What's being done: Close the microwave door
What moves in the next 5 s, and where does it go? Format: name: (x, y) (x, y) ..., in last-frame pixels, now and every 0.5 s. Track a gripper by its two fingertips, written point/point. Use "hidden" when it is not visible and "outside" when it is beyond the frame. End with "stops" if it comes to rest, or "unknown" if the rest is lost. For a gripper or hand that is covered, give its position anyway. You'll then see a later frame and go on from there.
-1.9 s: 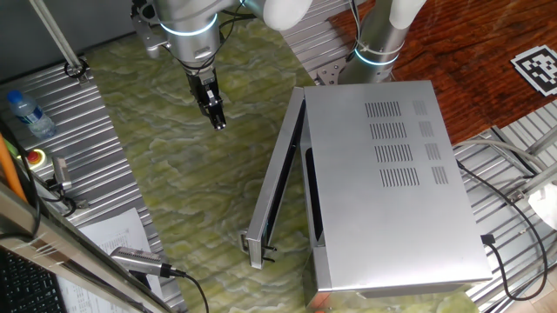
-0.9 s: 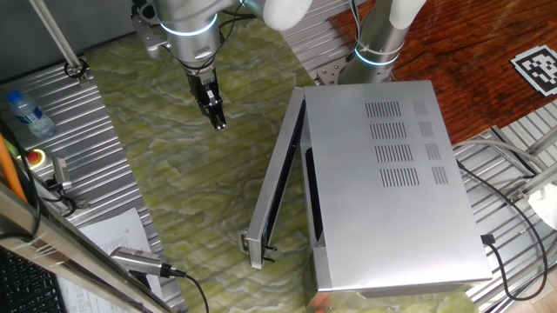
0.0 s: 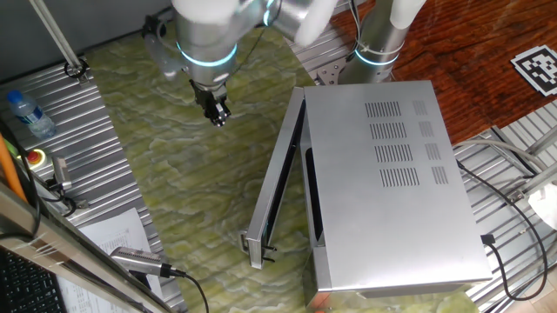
gripper: (216, 124)/(205, 107) (209, 119)/(208, 117) (207, 126)/(207, 126) (206, 136)/(206, 136) stops

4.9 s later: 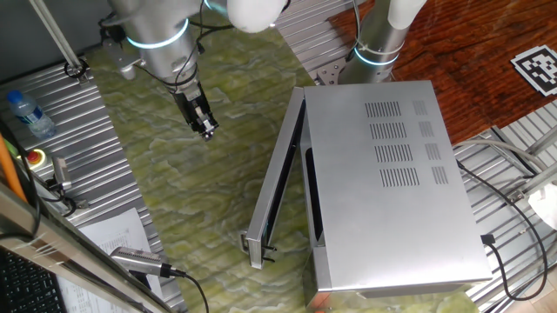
gripper: (208, 137)/(208, 137) (208, 137)/(208, 137) (205, 142)/(205, 142) (198, 164)/(198, 164) (205, 169)/(205, 169) (205, 172)/(205, 172) (205, 172)/(205, 172) (208, 178)/(208, 178) (226, 191)/(226, 191) (236, 201)/(236, 201) (237, 201)/(237, 201)

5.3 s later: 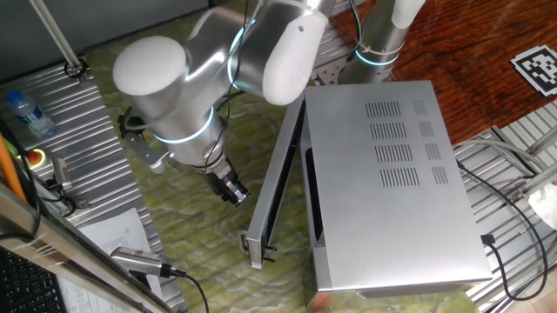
silver microwave door: (275, 179) (275, 179) (275, 179) (285, 181) (294, 183) (295, 183) (295, 183) (295, 183) (296, 183) (304, 182) (305, 182)
gripper: (237, 200)/(237, 200) (241, 204)/(241, 204) (252, 216)/(252, 216) (270, 222)/(270, 222) (277, 226)/(277, 226) (263, 223)/(263, 223) (269, 223)/(269, 223) (269, 223)/(269, 223) (283, 226)/(283, 226) (302, 229)/(302, 229) (303, 231)/(303, 231)

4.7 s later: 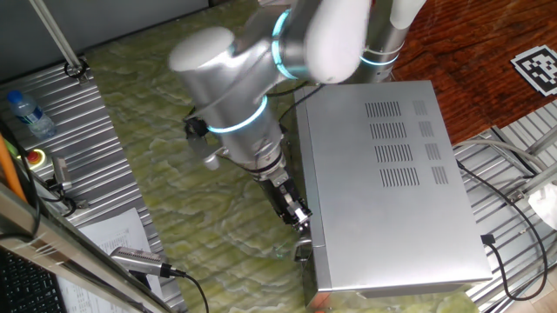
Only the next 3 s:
gripper: (303, 229)/(303, 229) (303, 231)/(303, 231) (290, 222)/(290, 222) (268, 197)/(268, 197) (260, 185)/(260, 185) stops

